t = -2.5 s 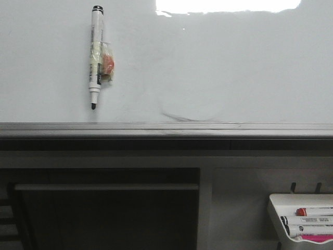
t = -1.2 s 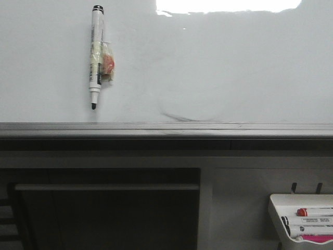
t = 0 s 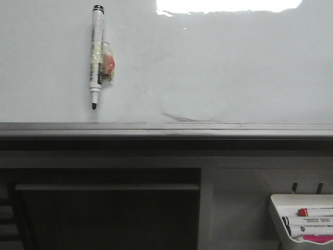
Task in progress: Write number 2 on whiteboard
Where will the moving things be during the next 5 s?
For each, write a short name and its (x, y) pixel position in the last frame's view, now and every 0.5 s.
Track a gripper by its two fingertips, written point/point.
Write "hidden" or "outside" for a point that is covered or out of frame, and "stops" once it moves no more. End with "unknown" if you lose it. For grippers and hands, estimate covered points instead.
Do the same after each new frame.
black whiteboard marker with taped red magnet: (96, 56) (96, 56) (100, 54) (117, 45) (125, 38) (93, 64) (76, 74) hidden hidden (186, 2) (166, 72)
left gripper: outside (107, 67)/(83, 58) (117, 69)/(94, 63) (123, 78)/(103, 73) (115, 82)/(97, 74) (73, 117)/(60, 99) (56, 131)/(46, 108) outside outside outside outside
right gripper: outside outside outside outside outside (63, 51)/(125, 42) (84, 52)/(110, 51) outside outside outside (172, 61)/(185, 59)

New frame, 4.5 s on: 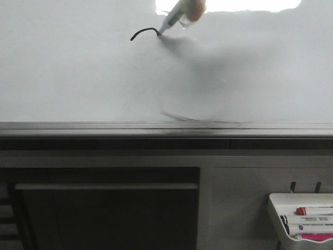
black whiteboard marker with taped red magnet: (186, 2) (168, 72) (208, 68) (141, 53) (76, 38) (53, 14) (57, 34) (69, 58) (72, 65) stops
left gripper: outside outside outside outside (84, 90)/(58, 63) (67, 67)/(42, 53) (74, 69)/(48, 68) (85, 89)/(57, 89) (89, 76)/(57, 85) (72, 44)/(51, 52) outside
right gripper: outside (173, 61)/(186, 59) (217, 54)/(231, 52) (153, 33)/(170, 30) (89, 12)/(110, 9) (60, 0)/(83, 4) outside outside outside outside outside

